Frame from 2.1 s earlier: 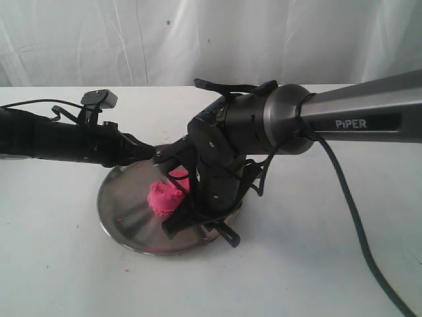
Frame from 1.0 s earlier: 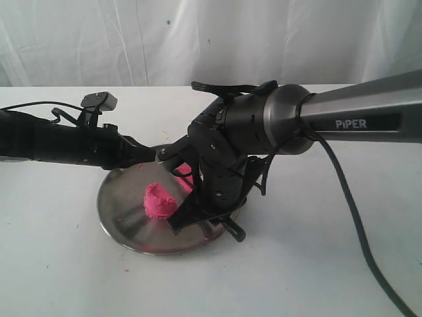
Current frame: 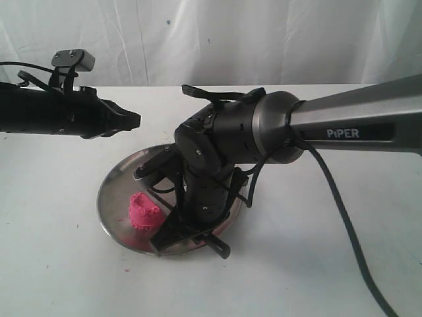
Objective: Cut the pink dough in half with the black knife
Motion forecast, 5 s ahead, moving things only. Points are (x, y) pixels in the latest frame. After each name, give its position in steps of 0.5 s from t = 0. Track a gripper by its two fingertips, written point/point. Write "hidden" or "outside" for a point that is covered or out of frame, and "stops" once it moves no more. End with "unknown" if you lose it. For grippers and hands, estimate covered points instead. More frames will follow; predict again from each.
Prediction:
black knife: (188, 221) (201, 211) (201, 202) (171, 197) (174, 206) (179, 211) (184, 211) stops
robot's left gripper: (140, 122)/(142, 122) (132, 114)/(134, 114) (119, 113)/(121, 113) (116, 117)/(118, 117) (116, 116)/(118, 116) (116, 116)/(118, 116) (111, 97)/(113, 97) (65, 66)/(68, 66) (65, 68)/(67, 68) stops
robot's right gripper: (194, 238)/(203, 231) (210, 224)/(218, 217) (211, 217)/(220, 210) (177, 214)/(187, 210) (177, 221)/(187, 219) (180, 231)/(189, 230) (178, 211)/(202, 203) (172, 151)/(196, 144) (210, 113)/(212, 113) (249, 68)/(249, 68) (298, 78)/(298, 78)

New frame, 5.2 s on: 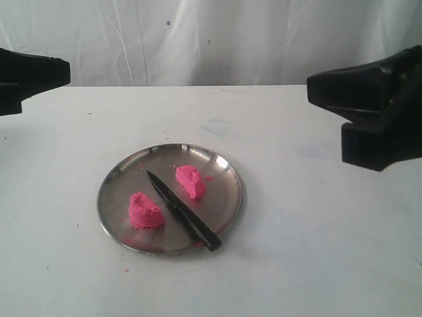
robot's left gripper: (65, 70)/(67, 70) (65, 70)/(67, 70) (65, 70)/(67, 70) (65, 70)/(67, 70) (65, 70)/(67, 70) (65, 70)/(67, 70) (65, 70)/(67, 70) (65, 70)/(67, 70) (65, 70)/(67, 70) (22, 34)/(25, 34) outside
robot's right gripper: (312, 90)/(312, 90) (363, 115)/(363, 115) outside outside (402, 183)/(402, 183) (398, 227)/(398, 227) (389, 257)/(389, 257) stops

